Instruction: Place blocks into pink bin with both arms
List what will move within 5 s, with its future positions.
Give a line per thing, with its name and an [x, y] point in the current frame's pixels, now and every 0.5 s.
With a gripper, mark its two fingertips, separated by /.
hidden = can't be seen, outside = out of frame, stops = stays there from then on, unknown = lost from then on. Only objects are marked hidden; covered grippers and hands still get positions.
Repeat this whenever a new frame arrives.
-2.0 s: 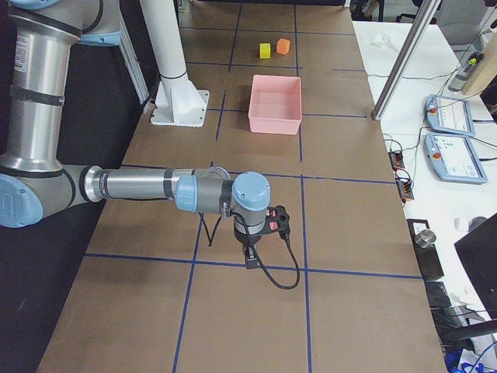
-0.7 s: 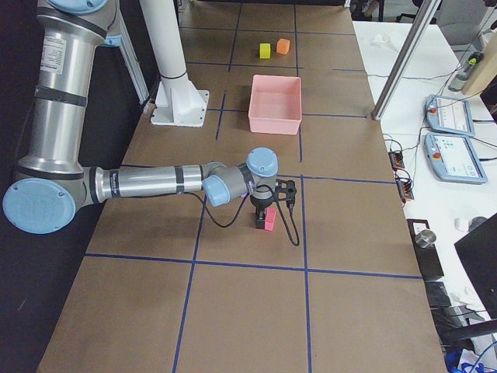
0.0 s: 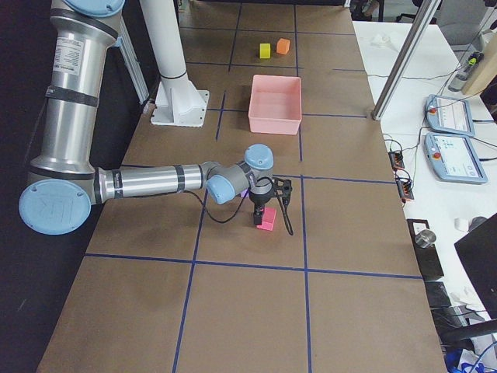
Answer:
red block: [266, 219] [266, 219] [266, 220] [266, 222] [271, 208] [272, 170] [273, 129] [273, 98] [269, 100] [266, 101] [264, 102]
robot's left gripper: outside outside outside outside outside outside outside outside [282, 1]/[277, 8] [285, 20]/[281, 25] [286, 35]/[282, 41]
robot's right gripper: [262, 203]/[259, 223] [262, 206]/[260, 226] [262, 208]/[262, 228] [262, 209]/[262, 228] [267, 203]/[267, 215] [279, 163]/[280, 175] [281, 114]/[279, 124] [271, 91]/[267, 99] [270, 86]/[265, 98] [277, 94]/[274, 107] [279, 103]/[278, 118]

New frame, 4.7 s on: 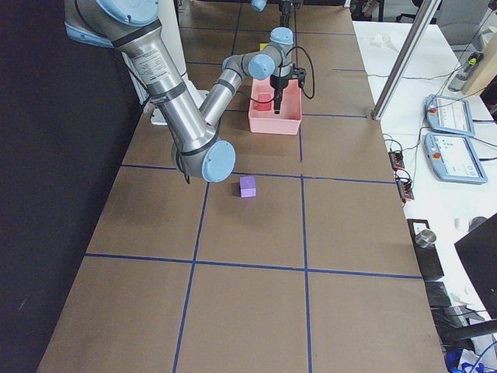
purple block: [248, 186] [248, 186] [248, 186] [248, 186] [248, 186] [248, 186] [248, 186] [248, 186] [248, 186] [249, 183] [254, 167]
orange block: hidden hidden hidden hidden [293, 44] [288, 66] [280, 104] [279, 109] stops
robot's left gripper: [286, 27]/[283, 33] [284, 40]/[281, 46] [284, 46]/[281, 52] [290, 47]/[288, 51] [294, 44]/[294, 48] [282, 64]/[284, 70] [277, 69]/[279, 77] stops
robot's right gripper: [278, 99]/[277, 113] [278, 107]/[278, 122] [278, 111]/[278, 126] [280, 122]/[282, 136] [275, 145]/[280, 161] [264, 163]/[270, 181] [260, 171]/[264, 189] [257, 175]/[260, 192] [255, 171]/[258, 188] [246, 177]/[249, 194] [245, 179]/[247, 191]

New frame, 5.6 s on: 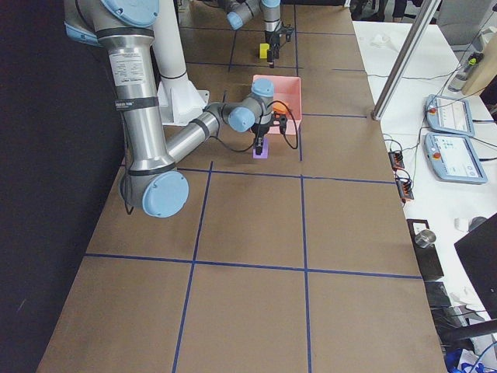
purple block: [260, 148] [265, 120] [266, 102] [260, 111] stops
robot's left gripper: [277, 60]/[272, 69] [284, 43]/[276, 51] [278, 34]/[272, 41] [271, 31]/[270, 38] [265, 37]/[265, 44] [262, 42]/[262, 50] [261, 47]/[260, 55] [264, 50]/[264, 54] [279, 50]/[278, 54] [280, 59]/[280, 63] [277, 70]/[277, 77]
robot's right gripper: [258, 146]/[258, 156] [265, 111]/[263, 120] [267, 92]/[263, 101] [266, 89]/[262, 101] [265, 91]/[261, 103] [264, 94]/[259, 106] [264, 95]/[259, 107] [263, 94]/[259, 107] [266, 101]/[265, 115] [276, 118]/[277, 133] [277, 130]/[281, 146]

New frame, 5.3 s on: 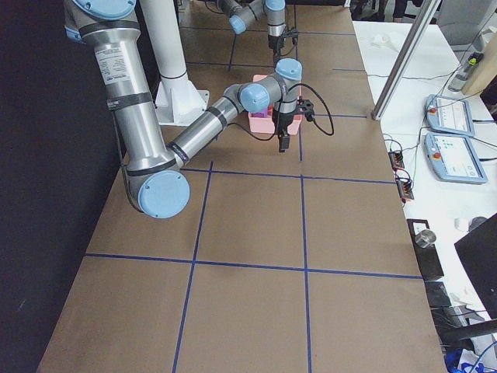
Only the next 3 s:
robot's left gripper: [278, 66]/[277, 75] [284, 49]/[280, 57] [294, 20]/[287, 27] outside/[284, 3] outside outside outside
robot's right gripper: [277, 135]/[282, 152] [275, 158]/[282, 176] [258, 199]/[267, 222] [236, 235]/[242, 263] [236, 238]/[237, 267] stops

